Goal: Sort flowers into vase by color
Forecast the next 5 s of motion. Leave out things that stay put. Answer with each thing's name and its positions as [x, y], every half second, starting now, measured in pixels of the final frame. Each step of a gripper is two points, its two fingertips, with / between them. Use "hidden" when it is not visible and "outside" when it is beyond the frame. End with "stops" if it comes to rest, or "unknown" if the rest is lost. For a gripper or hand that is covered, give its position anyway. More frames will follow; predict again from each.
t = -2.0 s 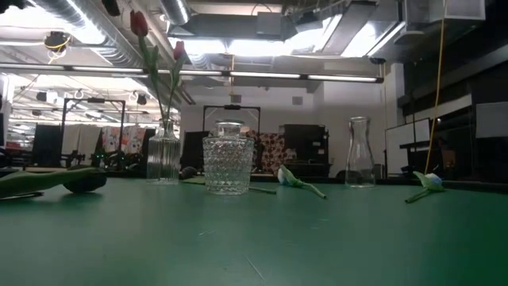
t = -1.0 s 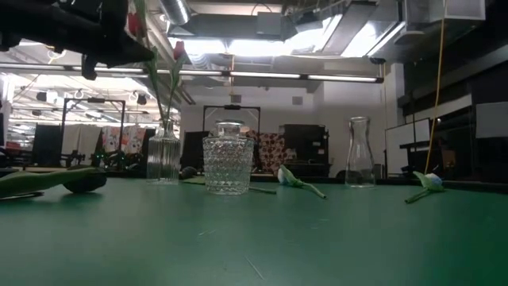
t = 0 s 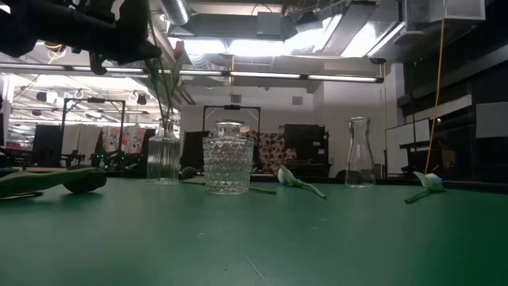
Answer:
red tulip: [156, 49] [159, 52] [160, 56] [162, 63] [166, 77] [168, 91] [166, 99] stops
robot's left gripper: [161, 54]/[161, 54] [161, 57]/[161, 57] [163, 63]/[163, 63] [166, 74]/[166, 74] [171, 96]/[171, 96] [171, 106]/[173, 105] [168, 105]/[177, 103] [163, 81]/[174, 75] [150, 57]/[160, 50] [142, 44]/[152, 35] [141, 45]/[151, 36]
robot's right gripper: outside outside outside outside outside outside outside outside [259, 31]/[261, 37] [232, 88]/[237, 93] [222, 114]/[227, 122]

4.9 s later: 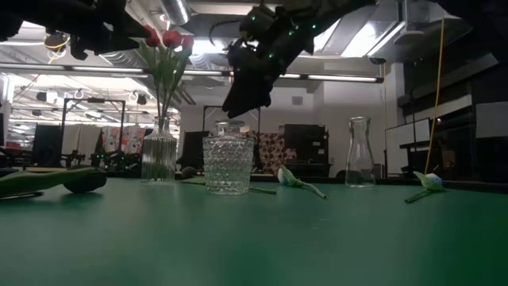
black tulip: [224, 181] [224, 181] [224, 181] [224, 181] [224, 181] [227, 181] [227, 178] [227, 176] [224, 122] [244, 75] [248, 48]
light blue tulip: [298, 182] [298, 182] [298, 182] [298, 182] [298, 182] [298, 182] [298, 182] [298, 182] [313, 184] [339, 185] [344, 185]
robot's left gripper: [141, 45]/[151, 36] [141, 46]/[151, 37] [141, 55]/[151, 45] [141, 55]/[151, 45] [141, 55]/[151, 45] [141, 55]/[151, 45] [141, 55]/[151, 45] [141, 55]/[151, 45] [141, 55]/[151, 45] [145, 52]/[154, 40] [147, 42]/[153, 26]
robot's right gripper: [223, 107]/[228, 115] [226, 142]/[230, 147] [219, 153]/[222, 158] [216, 162]/[220, 165] [212, 175]/[216, 176] [219, 187]/[221, 187] [220, 185]/[220, 185] [218, 175]/[218, 176] [225, 123]/[225, 123] [246, 70]/[246, 70] [254, 47]/[254, 47]

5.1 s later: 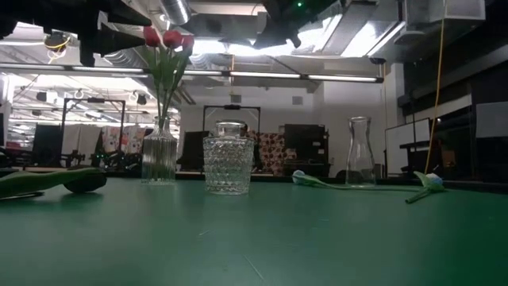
black tulip: [248, 43] [252, 16] hidden hidden [234, 3] [236, 3] [233, 8] [217, 20] [227, 36] [237, 52] [237, 72]
robot's left gripper: [146, 41]/[152, 24] outside outside outside outside outside outside [225, 0]/[225, 0] [236, 31]/[236, 31] [243, 57]/[243, 57] [242, 86]/[242, 86]
robot's right gripper: [255, 47]/[255, 47] outside outside outside outside outside outside outside outside stops

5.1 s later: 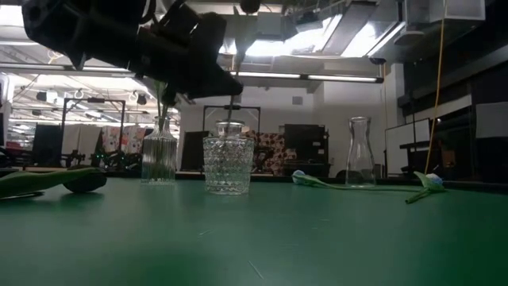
black tulip: [237, 76] [233, 75] [225, 78] [216, 82] [207, 86] [208, 86] [209, 86] [208, 86] [202, 87] stops
black tulip: [44, 183] [44, 183] [44, 183] [44, 183] [44, 183] [44, 183] [44, 183] [44, 183] [44, 183] [55, 170] [112, 91]
robot's left gripper: [240, 90]/[240, 90] [238, 83]/[239, 83] [229, 82]/[231, 81] [226, 84]/[234, 74] [216, 64]/[228, 51] [184, 92]/[195, 81] [150, 94]/[159, 75] [60, 129]/[81, 112] [22, 179]/[50, 169] [37, 184]/[39, 183] [154, 67]/[154, 67]

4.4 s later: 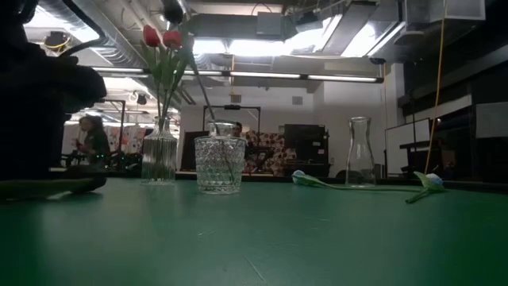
black tulip: [202, 87] [202, 87] [202, 87] [202, 87] [202, 87] [202, 87] [202, 87] [209, 87] stops
black tulip: [44, 186] [101, 107] [158, 28] [202, 14] [226, 22] [220, 36] [207, 52] [212, 64] [218, 74] [221, 76] [214, 85]
robot's left gripper: [27, 194]/[35, 192] [129, 106]/[130, 106] outside outside outside outside [208, 15]/[208, 15] [213, 31]/[213, 31] [218, 34]/[219, 32] [220, 43]/[223, 28] [199, 47]/[204, 25]

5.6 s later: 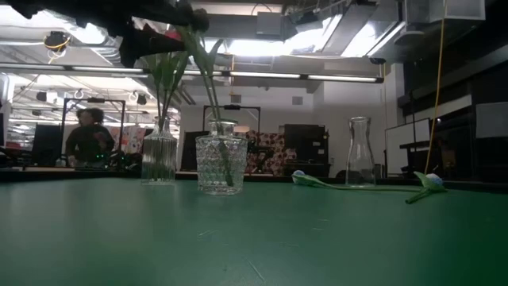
black tulip: hidden hidden hidden hidden hidden hidden hidden hidden [351, 167] [324, 60] [282, 23]
tulip with long green stem: hidden hidden hidden hidden hidden hidden hidden hidden hidden [457, 143] [440, 194]
robot's left gripper: [185, 47]/[188, 24] [142, 75]/[139, 53] [118, 65]/[105, 38] [110, 77]/[98, 50] [108, 82]/[97, 56] [107, 83]/[97, 57] [109, 82]/[99, 57] [108, 83]/[100, 56] [116, 57]/[108, 20] [128, 11]/outside outside
robot's right gripper: outside outside outside/[455, 13] outside outside outside outside outside outside [352, 64]/[350, 64] [293, 28]/[291, 27]

